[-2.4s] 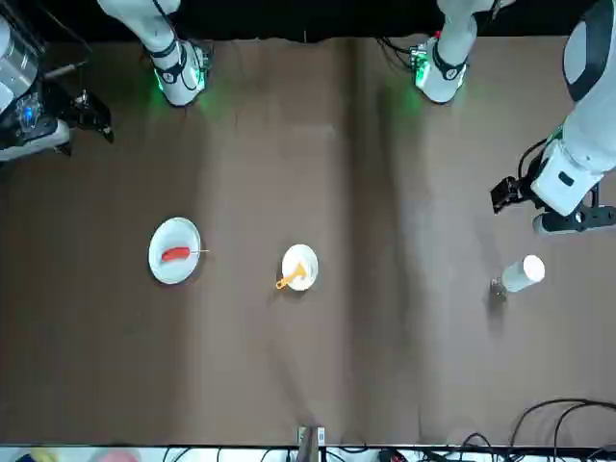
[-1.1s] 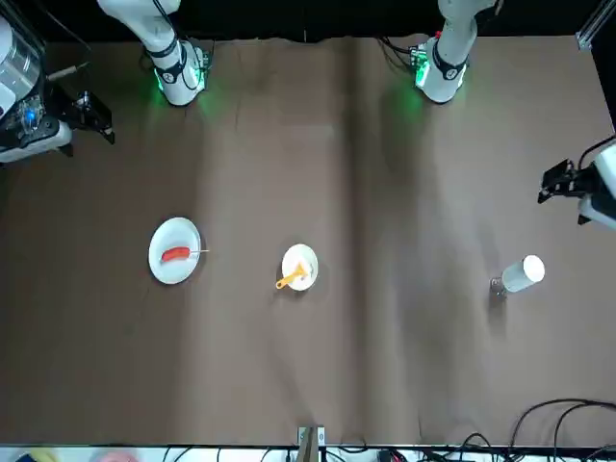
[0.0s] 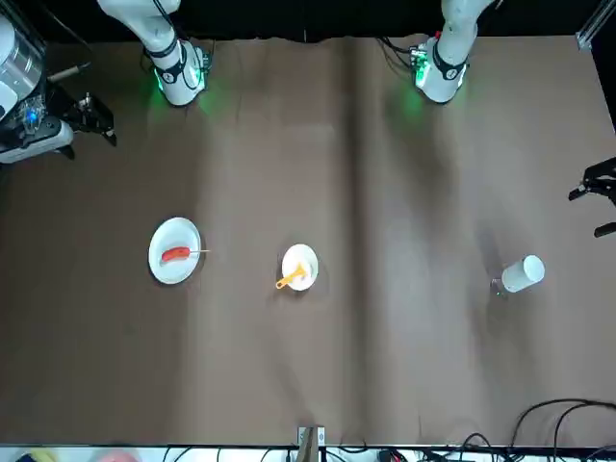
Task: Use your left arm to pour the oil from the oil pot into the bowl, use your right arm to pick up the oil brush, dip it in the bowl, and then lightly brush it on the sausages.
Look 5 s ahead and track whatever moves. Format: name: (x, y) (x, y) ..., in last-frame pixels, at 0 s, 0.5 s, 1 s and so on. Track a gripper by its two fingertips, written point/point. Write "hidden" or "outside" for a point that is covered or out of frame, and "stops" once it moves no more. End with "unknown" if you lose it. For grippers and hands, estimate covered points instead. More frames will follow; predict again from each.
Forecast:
oil pot with white lid: (519, 275) (519, 275) (519, 275) (519, 275) (519, 275) (519, 276) (518, 277) (517, 278) (515, 279) (512, 288) (509, 296)
right gripper: (570, 198)/(596, 235) (562, 214)/(585, 252) (554, 230)/(574, 269) (546, 245)/(563, 285) (536, 250)/(553, 291) (525, 256)/(541, 296) (514, 262)/(529, 301) (510, 264)/(525, 302) (504, 266)/(518, 302) (500, 276)/(512, 309) (495, 286)/(507, 315)

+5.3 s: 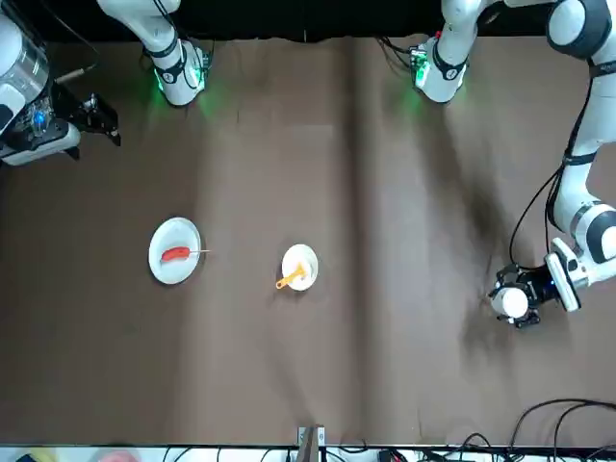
oil pot with white lid: (507, 301) (465, 310) (425, 302) (387, 290) (366, 281) (346, 272) (328, 264) (328, 264) (335, 274) (358, 292) (393, 291)
right gripper: (493, 291)/(503, 319) (455, 296)/(464, 326) (419, 287)/(428, 317) (384, 276)/(393, 305) (363, 267)/(370, 296) (342, 259)/(346, 287) (324, 251)/(326, 279) (324, 252)/(326, 279) (331, 261)/(336, 289) (354, 277)/(363, 306) (390, 276)/(398, 305)

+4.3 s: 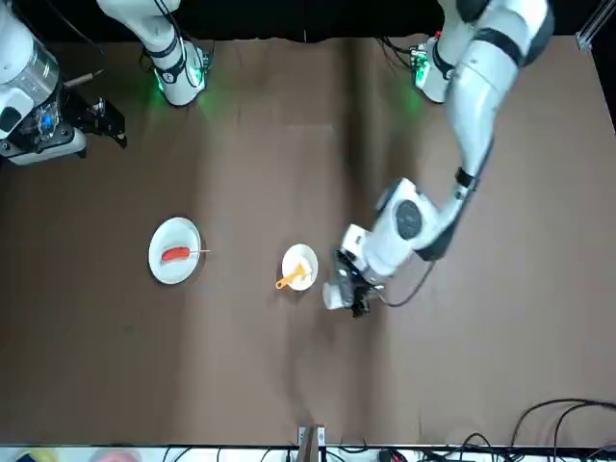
oil pot with white lid: (346, 291) (382, 293) (415, 283) (456, 277) (497, 273) (524, 271) (527, 272) stops
left gripper: (125, 147)/(85, 159) (124, 148)/(83, 160) (124, 148)/(82, 159) (134, 145)/(94, 158) (132, 149)/(91, 161) (127, 153)/(86, 165) (123, 155)/(81, 166) (122, 155)/(80, 166) (119, 155)/(77, 165) (116, 156)/(74, 164) (112, 156)/(71, 164)
right gripper: (342, 276)/(351, 305) (379, 279)/(387, 308) (413, 269)/(417, 299) (449, 263)/(450, 291) (485, 261)/(490, 289) (510, 261)/(519, 289) (512, 262)/(522, 290) (513, 260)/(524, 288) (524, 253)/(538, 284) (538, 246)/(554, 279) (547, 241)/(566, 276)

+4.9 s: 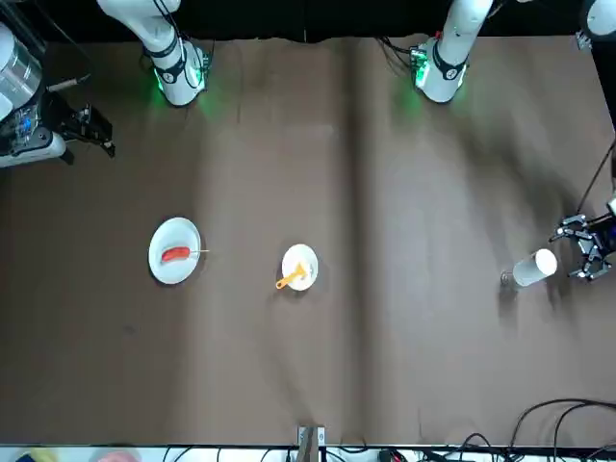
left gripper: (113, 156)/(71, 164) (109, 156)/(67, 163) (105, 155)/(63, 162) (102, 155)/(61, 161) (105, 155)/(64, 161) (107, 154)/(64, 162) (109, 153)/(66, 162) (108, 155)/(67, 160) (102, 158)/(61, 158) (92, 159)/(52, 159) (119, 156)/(77, 162)
right gripper: (550, 240)/(569, 275) (528, 249)/(550, 280) (506, 258)/(532, 285) (481, 267)/(509, 291) (479, 243)/(513, 263) (499, 207)/(541, 215) (500, 193)/(543, 198) (503, 195)/(545, 199) (512, 196)/(554, 194) stops

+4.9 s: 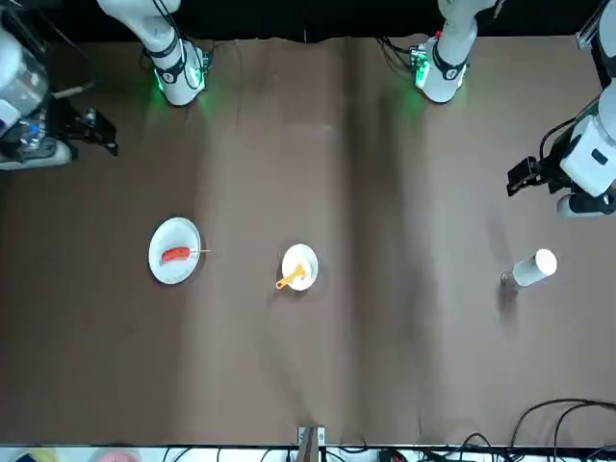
left gripper: (116, 155)/(75, 161) (132, 164)/(92, 173) (200, 199)/(165, 217) (256, 239)/(229, 264) (273, 270)/(252, 294) (279, 277)/(262, 301) (281, 278)/(269, 299) (286, 279)/(280, 291) (286, 279)/(283, 287) (286, 278)/(284, 283) (285, 274)/(283, 279)

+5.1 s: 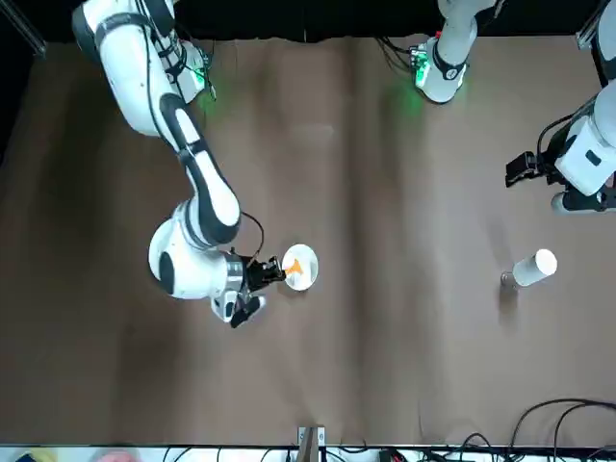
orange oil brush: (290, 270) (239, 266) (188, 262) (168, 257) (158, 260) (146, 268) (160, 264) (177, 257) (167, 259) (146, 261) (160, 259)
red sausage on a stick: hidden hidden (178, 253) (178, 253) (178, 253) (178, 253) (178, 253) (181, 250) (180, 250) (173, 243) (169, 243)
left gripper: (285, 272)/(283, 278) (232, 269)/(232, 275) (180, 266)/(180, 271) (158, 262)/(160, 267) (148, 264)/(150, 270) (136, 271)/(138, 277) (152, 267)/(154, 272) (173, 260)/(176, 265) (161, 262)/(164, 267) (140, 262)/(143, 267) (158, 258)/(161, 264)
right gripper: (507, 187)/(550, 184) (507, 187)/(550, 184) (507, 187)/(550, 184) (508, 187)/(551, 184) (509, 187)/(552, 184) (509, 186)/(552, 183) (509, 183)/(552, 179) (511, 179)/(554, 176) (514, 178)/(557, 174) (517, 178)/(560, 174) (523, 179)/(565, 173)

